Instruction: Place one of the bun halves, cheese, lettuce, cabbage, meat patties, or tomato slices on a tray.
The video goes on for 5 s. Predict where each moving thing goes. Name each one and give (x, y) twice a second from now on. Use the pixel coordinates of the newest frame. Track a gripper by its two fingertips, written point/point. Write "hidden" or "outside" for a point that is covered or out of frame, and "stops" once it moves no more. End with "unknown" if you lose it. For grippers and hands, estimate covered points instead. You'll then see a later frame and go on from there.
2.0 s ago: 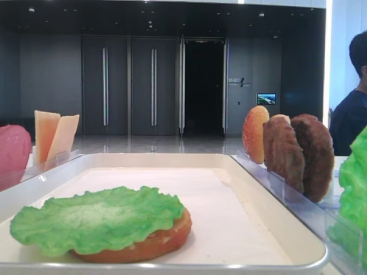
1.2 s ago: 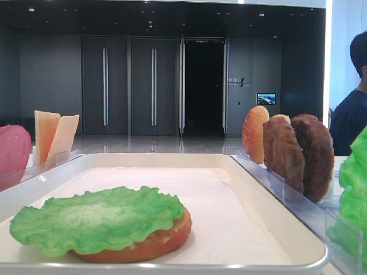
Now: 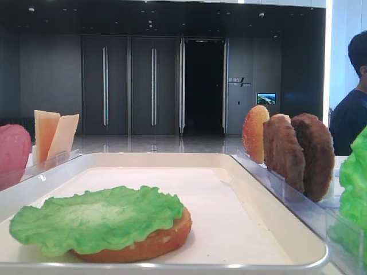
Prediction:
red tomato slice: (10, 159) (10, 159) (10, 159) (10, 159) (10, 159) (10, 159) (10, 159) (10, 159) (10, 159) (10, 156) (11, 151)
robot's left gripper: outside outside outside outside/(23, 88) outside/(31, 115) outside/(33, 120) outside/(42, 132) outside/(41, 146) outside/(25, 149) outside/(0, 145) outside/(2, 145)

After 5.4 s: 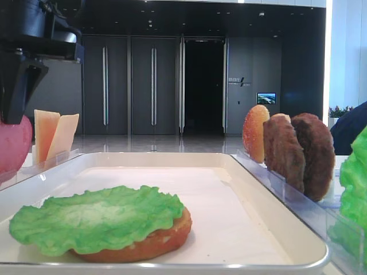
red tomato slice: (11, 147) (24, 96) (36, 54) (53, 25) (74, 26) (89, 94) (119, 120) (136, 140) (129, 155) (127, 166) (124, 177)
robot's left gripper: (1, 128)/(6, 129) (7, 76)/(12, 76) (21, 39)/(27, 38) outside (54, 6)/(60, 1) (67, 77)/(73, 72) (118, 114)/(124, 109) (116, 133)/(122, 127) (112, 141)/(118, 135) (108, 160)/(114, 154) (98, 169)/(125, 145)

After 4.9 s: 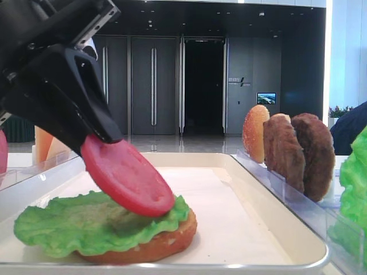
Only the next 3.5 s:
red tomato slice: (127, 175) (105, 209) (104, 214) stops
robot's left gripper: (104, 164)/(120, 149) (57, 179)/(115, 134) (13, 140)/(65, 114) outside/(29, 82) outside outside outside outside

